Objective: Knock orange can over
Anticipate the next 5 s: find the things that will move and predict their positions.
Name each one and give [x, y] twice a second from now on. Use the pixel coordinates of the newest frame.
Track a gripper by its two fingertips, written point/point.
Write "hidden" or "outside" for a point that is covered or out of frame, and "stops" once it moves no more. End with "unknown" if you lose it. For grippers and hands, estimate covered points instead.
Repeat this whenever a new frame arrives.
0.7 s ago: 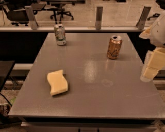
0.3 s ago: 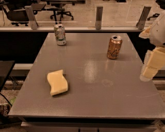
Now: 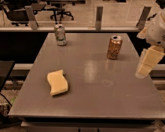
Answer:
orange can: [114, 47] [114, 47] [114, 47] [114, 47] [114, 47] [114, 47] [114, 47] [114, 46] [114, 44] [113, 42] [110, 44]
robot gripper: [139, 76]/[139, 68] [131, 69]/[132, 62] [125, 63]/[126, 56] [121, 59]/[122, 52] [118, 56]/[118, 50] [115, 54]/[116, 48] [112, 53]/[113, 46] [111, 49]/[112, 43] [110, 45]/[111, 40] [109, 43]/[109, 38] [107, 45]/[107, 41]

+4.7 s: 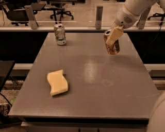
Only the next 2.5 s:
orange can: [112, 42] [110, 45] [108, 47] [106, 50] [105, 54] [104, 57]
robot gripper: [108, 43]/[108, 39] [106, 47]/[106, 42] [105, 50]/[105, 44] [104, 53]/[103, 48] [104, 58]/[103, 52] [104, 61]/[103, 55]

